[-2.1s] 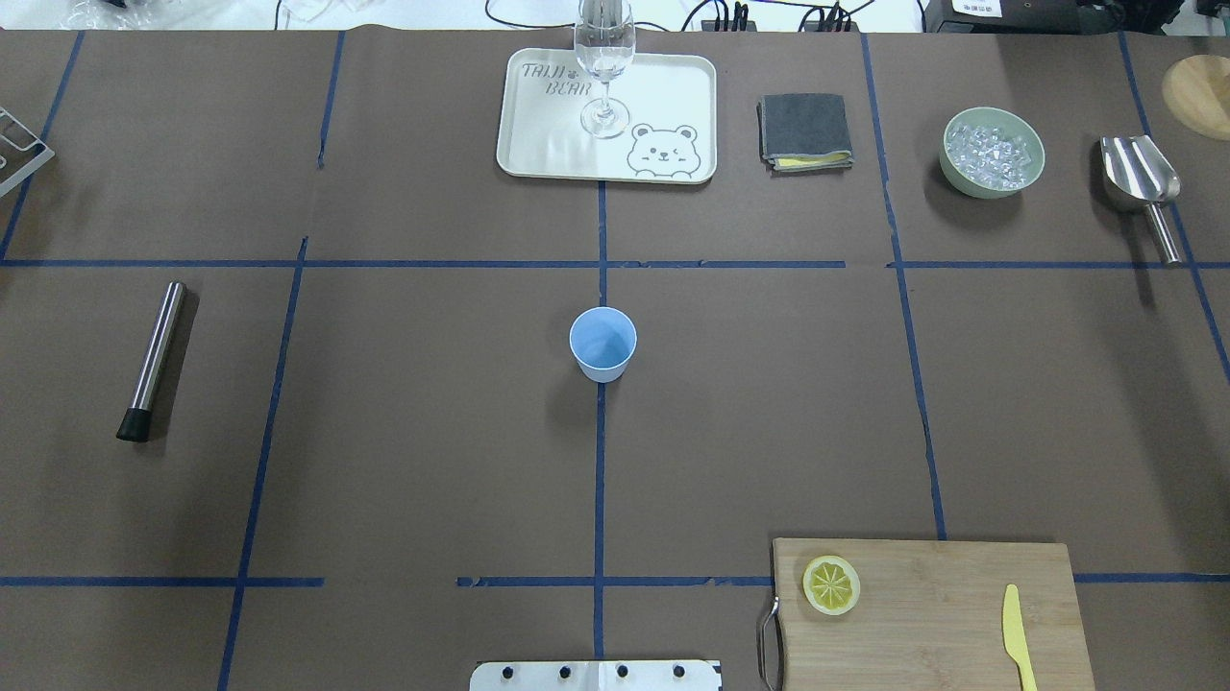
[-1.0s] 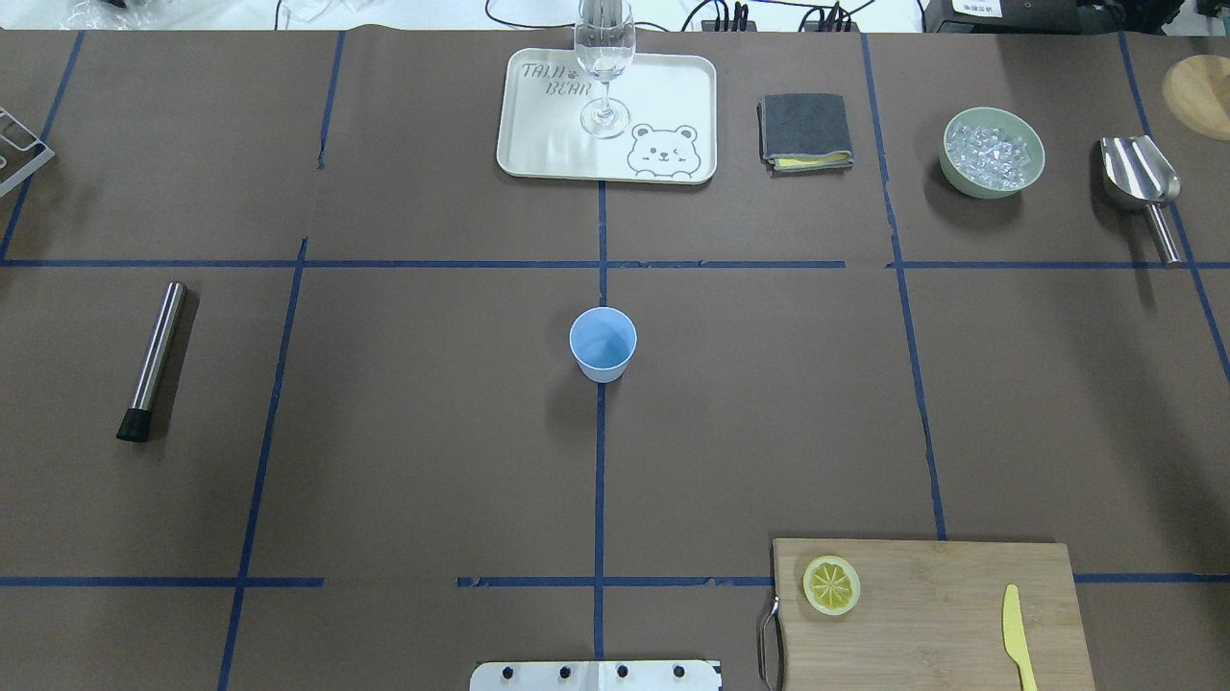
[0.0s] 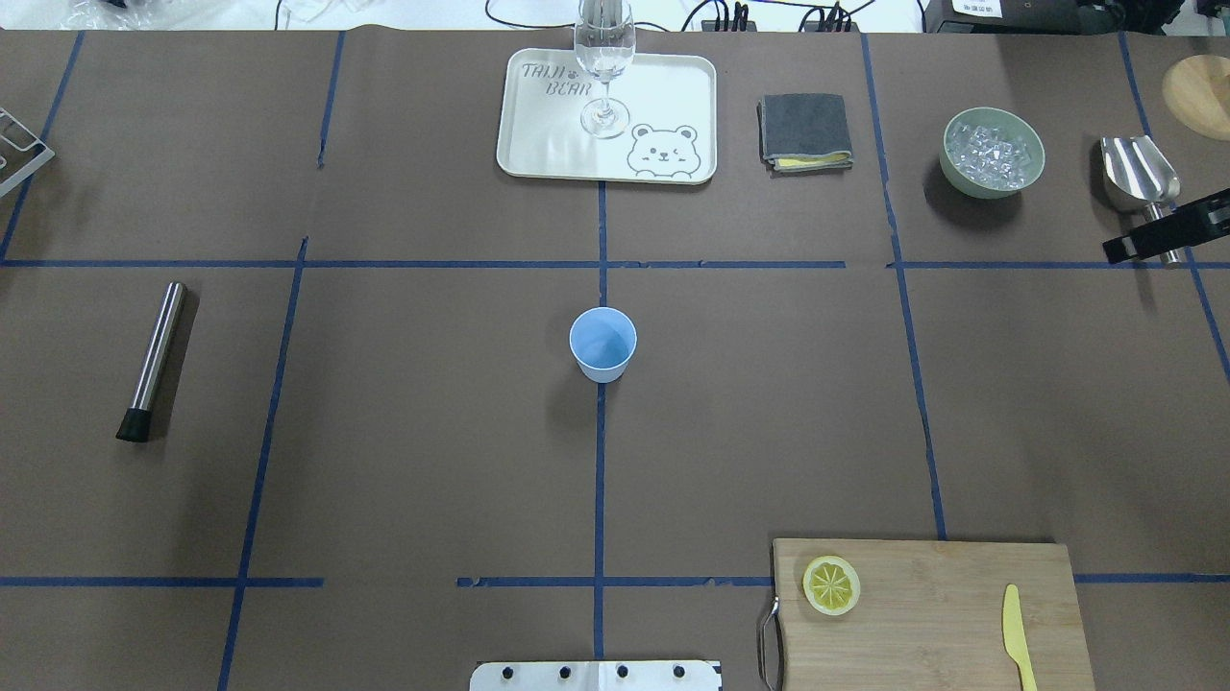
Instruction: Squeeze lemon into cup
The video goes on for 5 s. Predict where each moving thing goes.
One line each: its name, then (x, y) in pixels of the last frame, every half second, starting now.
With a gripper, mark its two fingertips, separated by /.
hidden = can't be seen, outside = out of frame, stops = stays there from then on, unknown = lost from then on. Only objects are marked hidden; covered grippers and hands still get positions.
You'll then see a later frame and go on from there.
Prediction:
robot's right gripper: (1108, 252)/(1173, 227) (922, 348)/(993, 330) (795, 469)/(874, 451) (767, 552)/(850, 535) (793, 571)/(873, 552) (783, 589)/(859, 569) (795, 594)/(864, 575) (807, 595)/(877, 576) (808, 596)/(872, 578) stops

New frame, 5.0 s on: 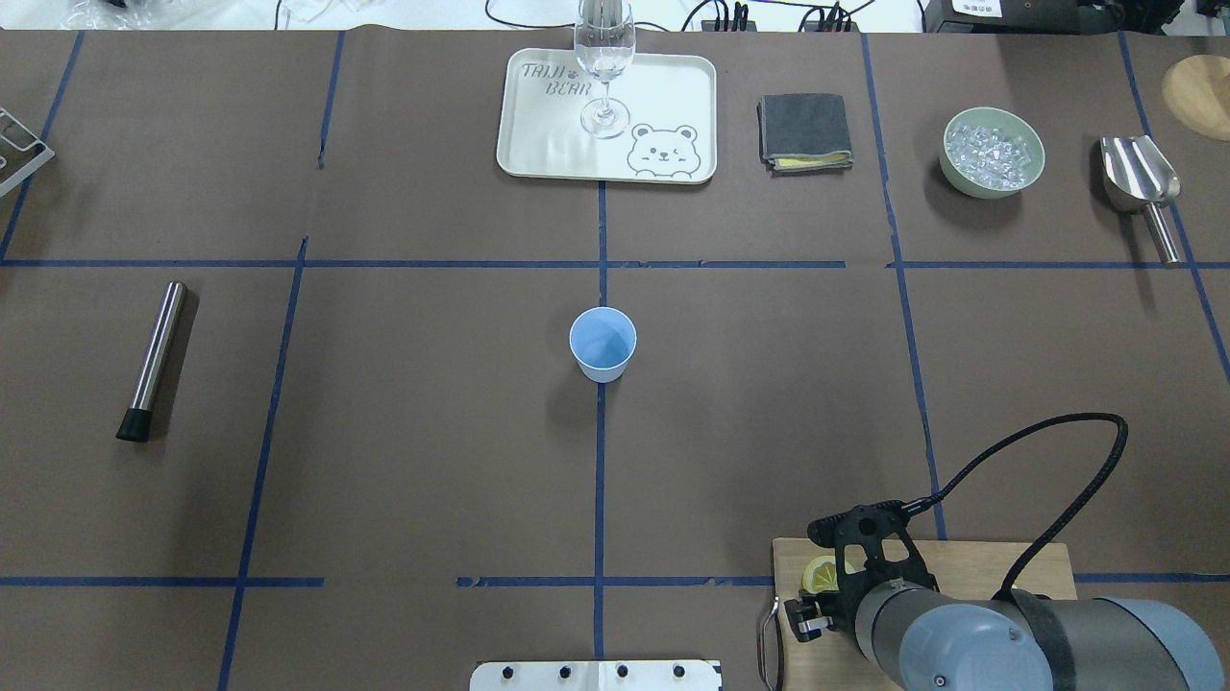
lemon slice: (830, 583) (830, 583) (830, 581) (830, 578) (829, 573) (819, 551) (801, 518) (753, 463) hidden hidden (605, 329)
robot's right gripper: (808, 597)/(867, 581) (808, 598)/(866, 582) (810, 597)/(860, 583) (811, 595)/(857, 582) (810, 591)/(858, 578) (812, 579)/(862, 566) (782, 542)/(834, 532) (722, 464)/(776, 456) (683, 386)/(735, 380) (620, 345)/(669, 340) (578, 329)/(625, 325)

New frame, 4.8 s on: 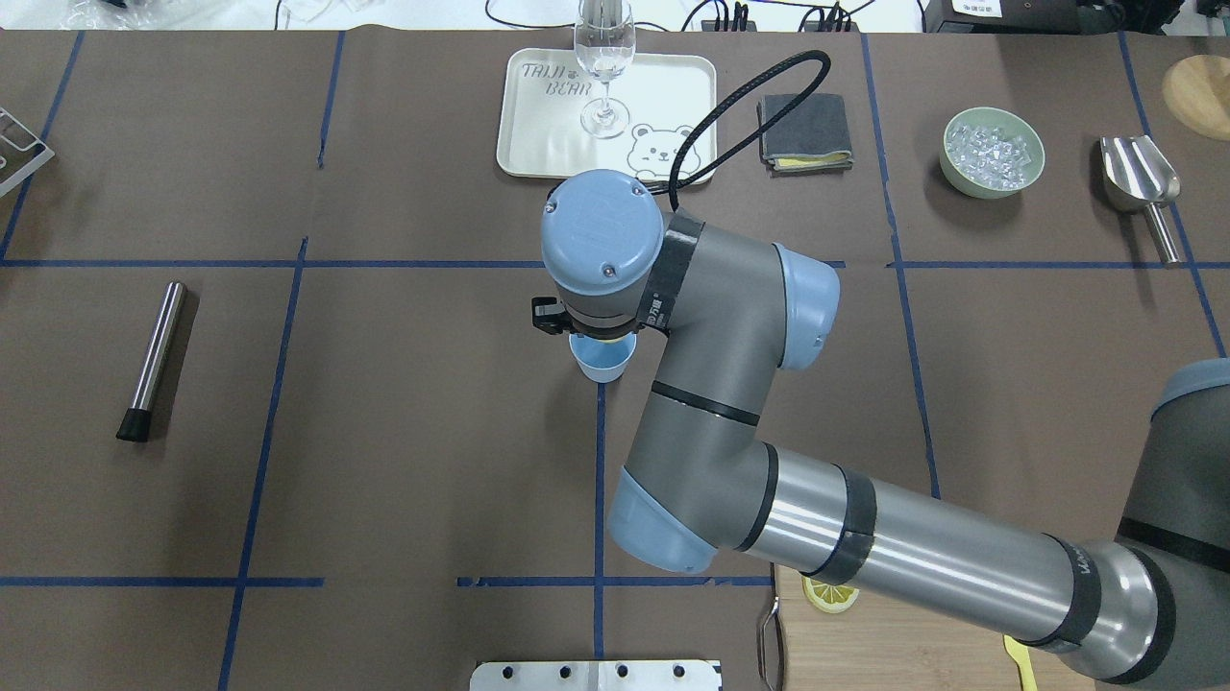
robot's left gripper: outside outside outside outside outside (49, 302)/(107, 299) (115, 305)/(155, 306) (134, 294)/(172, 303) stops
robot's right gripper: (588, 332)/(635, 328) (580, 332)/(626, 328) (568, 335)/(638, 329) (634, 312)/(710, 298) (819, 266)/(891, 246) (923, 266)/(995, 246) (939, 265)/(1011, 244) stops

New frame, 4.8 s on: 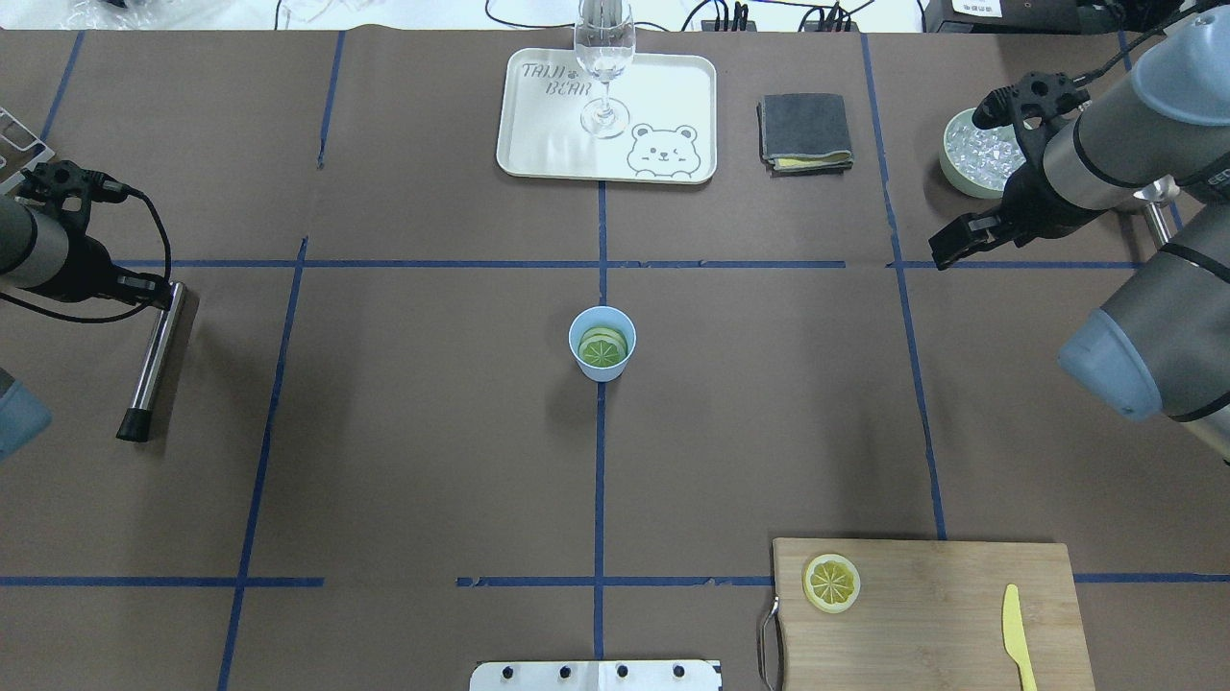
steel muddler with black tip: (154, 361) (154, 361) (154, 361) (154, 361) (154, 361) (154, 361) (154, 362) (155, 363) (154, 362) (188, 337) (257, 281)
robot's left gripper: (139, 298)/(171, 303) (140, 299)/(172, 304) (143, 301)/(175, 305) (149, 306)/(181, 310) (154, 311)/(186, 316) (157, 314)/(187, 319) (157, 316)/(185, 320) (160, 318)/(185, 322) (164, 321)/(187, 325) (187, 306)/(207, 310) (282, 228)/(301, 235)
robot's right gripper: (939, 261)/(1011, 240) (940, 261)/(1012, 239) (941, 261)/(1013, 239) (940, 260)/(1012, 238) (941, 260)/(1013, 238) (940, 259)/(1012, 237) (941, 259)/(1013, 237) (941, 259)/(1013, 237) (941, 259)/(1014, 236) (944, 258)/(1016, 236) (1010, 241)/(1082, 211)

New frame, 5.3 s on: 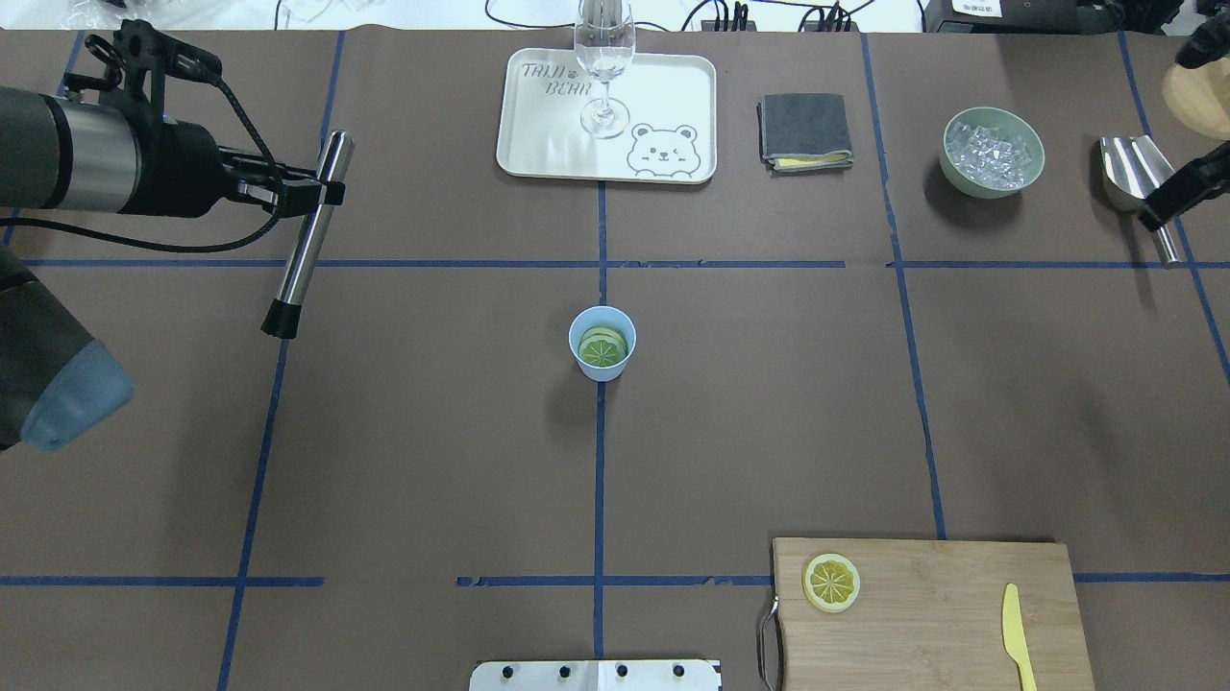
steel muddler with black tip: (309, 236) (394, 223) (567, 314) (601, 292) (618, 278) (609, 284) (611, 279) (607, 282) (600, 294) (602, 280) (605, 263)
robot's left gripper: (326, 184)/(344, 194) (404, 160)/(418, 177) (584, 271)/(596, 295) (651, 286)/(663, 313) (628, 236)/(640, 262) (620, 245)/(633, 268) (618, 240)/(632, 262) (617, 246)/(631, 267) (612, 262)/(626, 281) (615, 260)/(629, 280) (636, 239)/(651, 258)
robot's right gripper: (1154, 224)/(1225, 187) outside outside outside outside outside outside outside outside outside outside

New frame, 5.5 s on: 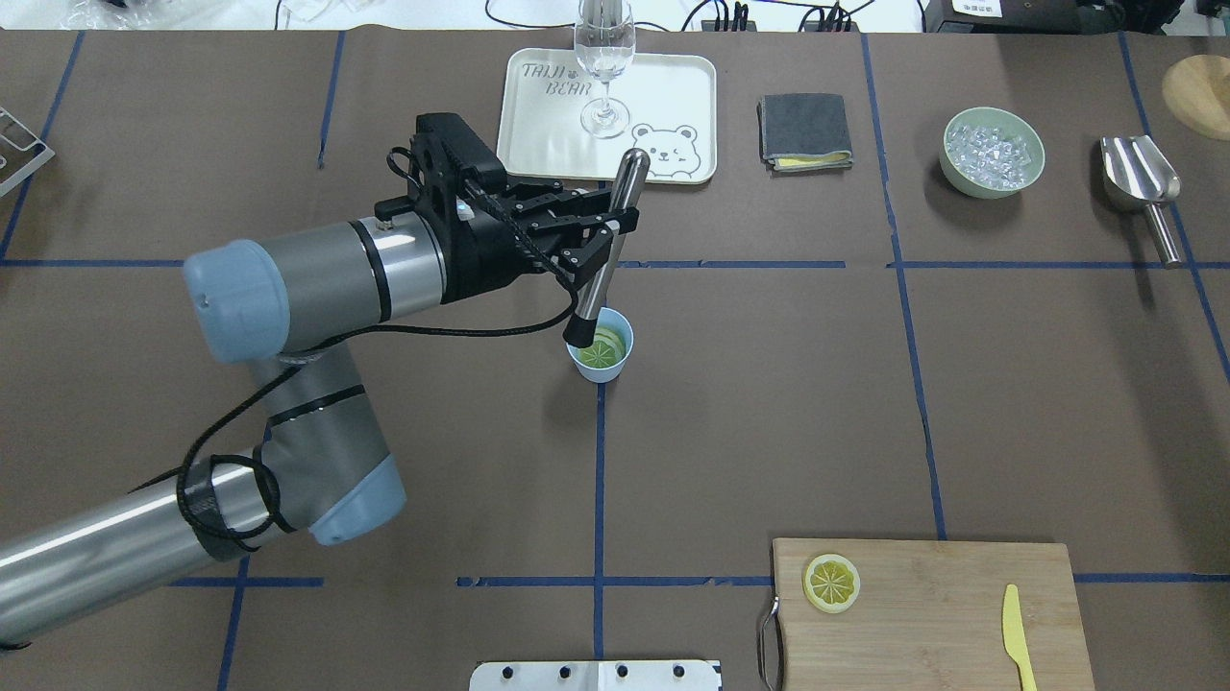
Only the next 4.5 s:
steel muddler with black tip: (607, 248) (464, 286) (320, 341) (206, 386) stops
robot's left gripper: (616, 200)/(633, 217) (414, 236)/(430, 248) (241, 327)/(258, 333) (212, 341)/(232, 340) (210, 333)/(230, 332) (223, 349)/(242, 350) (210, 348)/(252, 353) (177, 327)/(240, 338) outside/(34, 251) outside

